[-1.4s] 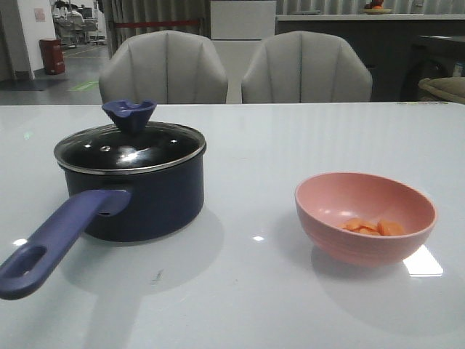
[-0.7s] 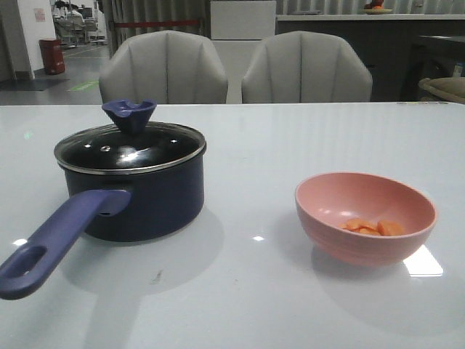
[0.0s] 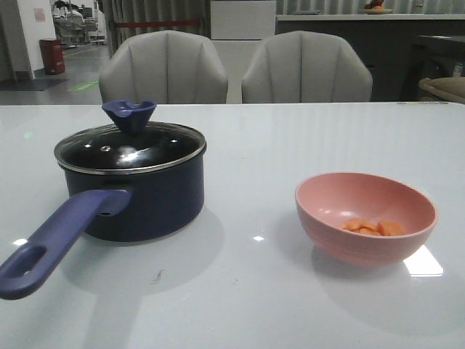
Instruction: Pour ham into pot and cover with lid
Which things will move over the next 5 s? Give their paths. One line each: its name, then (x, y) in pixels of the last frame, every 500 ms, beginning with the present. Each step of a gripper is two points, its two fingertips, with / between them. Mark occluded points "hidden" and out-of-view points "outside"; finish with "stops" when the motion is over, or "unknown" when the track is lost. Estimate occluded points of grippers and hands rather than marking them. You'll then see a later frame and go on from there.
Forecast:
glass lid with blue knob: (130, 142) (130, 142) (130, 142) (130, 142) (130, 142) (130, 142) (130, 142) (122, 125) (75, 94) (11, 105) (5, 191)
robot's left gripper: outside outside outside outside (117, 49)/(171, 46) (145, 84)/(194, 84) (150, 118)/(198, 120) (159, 120)/(193, 121) (98, 38)/(136, 40) outside outside/(4, 177)

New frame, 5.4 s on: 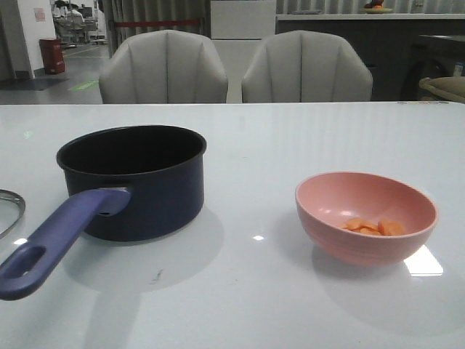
pink bowl: (366, 218) (366, 218) (366, 218) (366, 218) (366, 218) (366, 218) (366, 218) (360, 208) (316, 155) (209, 71) (134, 46)
orange ham slices: (373, 230) (373, 230) (373, 230) (373, 230) (373, 230) (373, 230) (373, 230) (365, 219) (322, 167) (213, 92) (137, 89)
robot's left gripper: outside/(14, 206) outside/(13, 144) outside/(8, 14) outside outside outside outside outside stops
robot's right gripper: outside outside outside outside outside outside (454, 169)/outside (402, 208)/(440, 213) (375, 157)/(391, 160) (229, 70)/(242, 71) (172, 11)/(186, 9)

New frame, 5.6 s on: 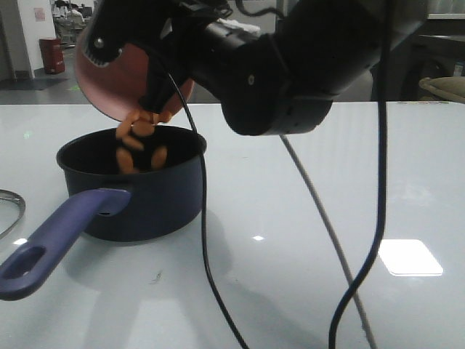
pink bowl: (134, 65) (126, 43) (136, 39) (306, 111) (337, 168) (343, 201) (343, 207) stops
robot's right gripper: (146, 28)/(153, 13) (163, 24)/(177, 20) (184, 37)/(198, 39) (330, 100)/(342, 100) (374, 166)/(387, 166) (365, 191)/(394, 191) (387, 97)/(426, 97) outside outside outside outside

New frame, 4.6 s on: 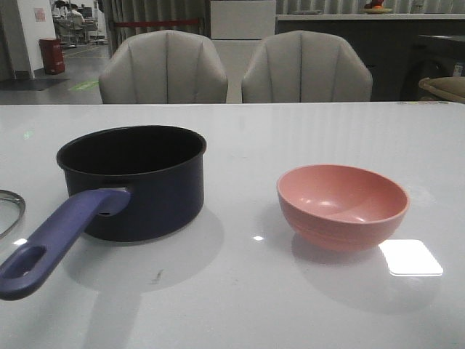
glass lid with blue knob: (7, 213) (7, 213) (7, 213) (7, 213) (7, 213) (7, 211) (23, 139) (90, 100) (127, 128) (129, 139) (129, 142)
robot's left gripper: outside outside outside outside outside/(18, 195) outside/(13, 198) outside/(25, 105) (134, 79)/(162, 77) (159, 105)/(186, 104) (161, 119)/(191, 118) (164, 93)/(201, 89)

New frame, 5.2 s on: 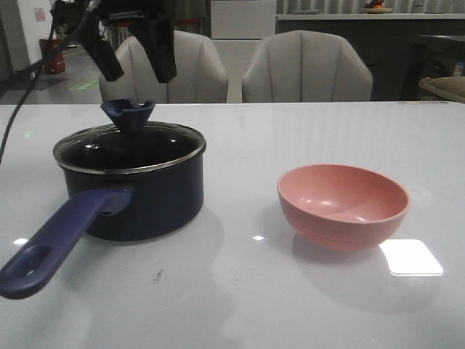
robot's left gripper: (160, 74)/(197, 70) outside outside outside outside outside outside outside stops

